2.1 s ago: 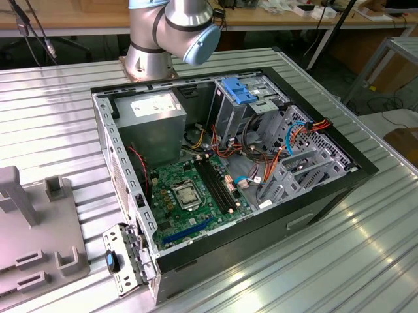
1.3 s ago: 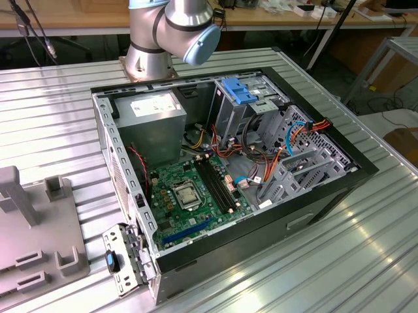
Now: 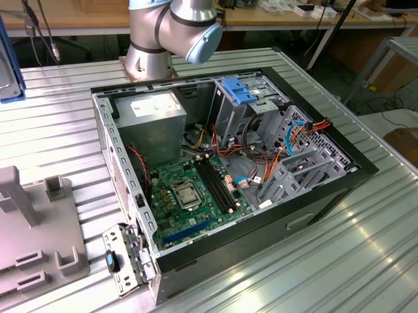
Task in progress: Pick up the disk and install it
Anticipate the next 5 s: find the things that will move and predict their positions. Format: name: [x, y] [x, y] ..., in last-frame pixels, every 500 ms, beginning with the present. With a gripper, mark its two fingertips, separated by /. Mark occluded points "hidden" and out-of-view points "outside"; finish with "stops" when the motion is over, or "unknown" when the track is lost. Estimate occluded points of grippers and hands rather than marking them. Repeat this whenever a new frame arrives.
hard disk in blue caddy: [1, 57] [16, 54] [31, 51] [46, 47] [61, 44] [83, 42] [109, 42] [136, 41] [159, 41] [169, 42] [178, 42]
gripper: outside outside outside outside [23, 2]/[25, 14] [51, 5]/[54, 16] [79, 6]/[83, 17] [111, 8]/[116, 18] [134, 11]/[141, 20] [155, 12]/[162, 22] [171, 13]/[179, 23]

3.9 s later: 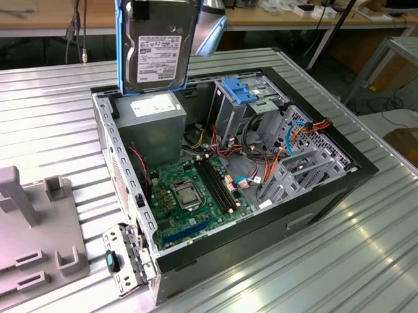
hard disk in blue caddy: [157, 41] [167, 41] [176, 42] [186, 42] [193, 47] [200, 57] [209, 69] [216, 78] [219, 83] stops
gripper: [128, 10]/[134, 20] [152, 12]/[159, 21] [168, 13]/[175, 22] [173, 14]/[180, 23] [177, 18]/[184, 28] [184, 27]/[192, 38] [193, 38]/[202, 49] [204, 51]/[213, 63] stops

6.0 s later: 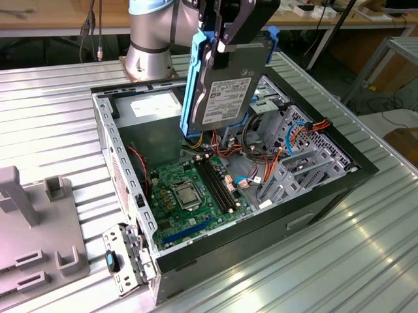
hard disk in blue caddy: [226, 85] [239, 96] [255, 97] [269, 98] [280, 100] [289, 104] [297, 109] [306, 113] [314, 117] [319, 120] [323, 123]
gripper: [210, 54]/[220, 67] [219, 67]/[230, 80] [240, 69]/[251, 81] [262, 70]/[273, 82] [273, 71]/[284, 83] [283, 81]/[295, 92] [293, 91]/[305, 103] [303, 92]/[315, 105] [312, 92]/[324, 104] [319, 93]/[332, 105] [325, 99]/[338, 111]

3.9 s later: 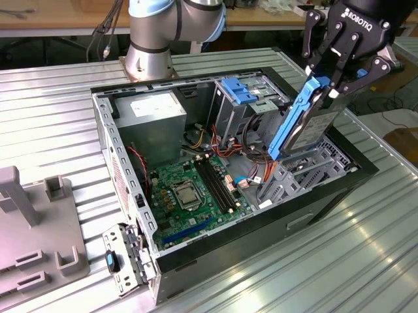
hard disk in blue caddy: [313, 117] [318, 120] [322, 122] [327, 125] [328, 127] [327, 129] [326, 130] [325, 132] [324, 134] [322, 136] [322, 137]
gripper: [311, 92]/[323, 104] [318, 93]/[330, 105] [324, 97]/[336, 109] [328, 103]/[340, 115] [327, 105]/[339, 117] [325, 107]/[338, 119] [324, 109]/[337, 121] [323, 111]/[335, 123] [322, 113]/[333, 125] [320, 116]/[332, 127] [320, 117]/[331, 128]

